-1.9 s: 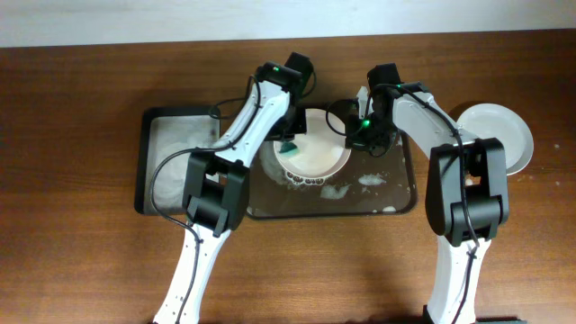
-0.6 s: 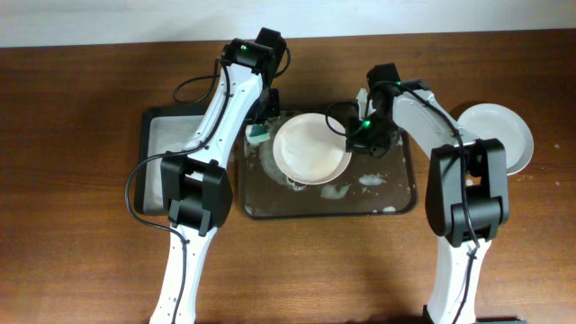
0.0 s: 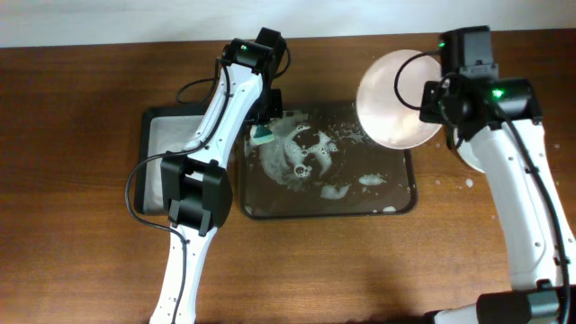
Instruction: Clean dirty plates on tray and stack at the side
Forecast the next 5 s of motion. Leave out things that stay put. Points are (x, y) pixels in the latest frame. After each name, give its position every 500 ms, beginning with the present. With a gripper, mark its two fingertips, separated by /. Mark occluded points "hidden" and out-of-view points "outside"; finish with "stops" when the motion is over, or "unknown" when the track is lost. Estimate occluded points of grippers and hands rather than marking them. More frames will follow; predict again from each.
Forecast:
pale pink plate: (400, 99) (394, 113) (400, 107) (405, 101) (409, 98) (408, 98) (408, 102) (444, 114) (479, 126) (506, 135) (496, 138)
robot's right gripper: (448, 103)/(448, 103) (424, 128)/(425, 128) (440, 119)/(440, 119) (441, 110)/(441, 110) (432, 110)/(432, 110) (432, 110)/(432, 110) (424, 115)/(424, 115) (473, 135)/(474, 135) (546, 149)/(546, 149) (535, 163)/(535, 163) (519, 147)/(531, 167)

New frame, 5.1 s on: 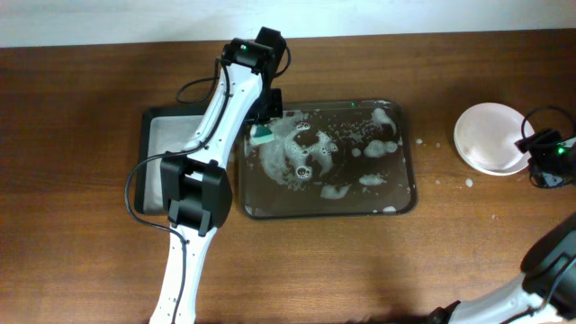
green and yellow sponge: (261, 134) (221, 131) (207, 140) (193, 148) (184, 154) stops
robot's left gripper: (263, 123)/(263, 123) (221, 119)/(221, 119) (191, 139)/(191, 139) (170, 147)/(211, 144) (149, 115)/(197, 106) (137, 108)/(188, 96) stops
robot's right gripper: (518, 142)/(530, 164) (454, 115)/(476, 133) (418, 118)/(443, 131) (419, 118)/(445, 131) (421, 117)/(447, 129) (474, 95)/(519, 102) (486, 107)/(550, 114) (472, 124)/(533, 131) (418, 187)/(469, 184) (409, 191)/(457, 189) (407, 195)/(452, 195)

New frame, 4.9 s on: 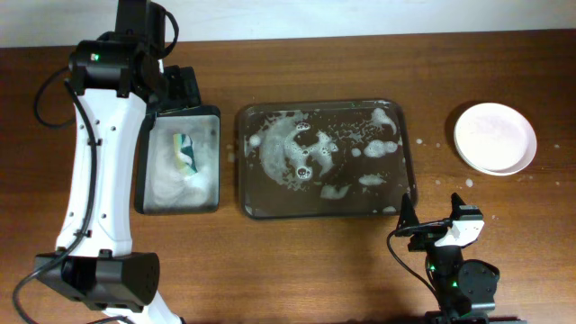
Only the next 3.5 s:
robot's left gripper: (137, 108)/(188, 96) (137, 108)/(188, 96) (119, 79)/(172, 61) (121, 193)/(165, 176) (114, 210)/(160, 193) (125, 213)/(173, 203) stops

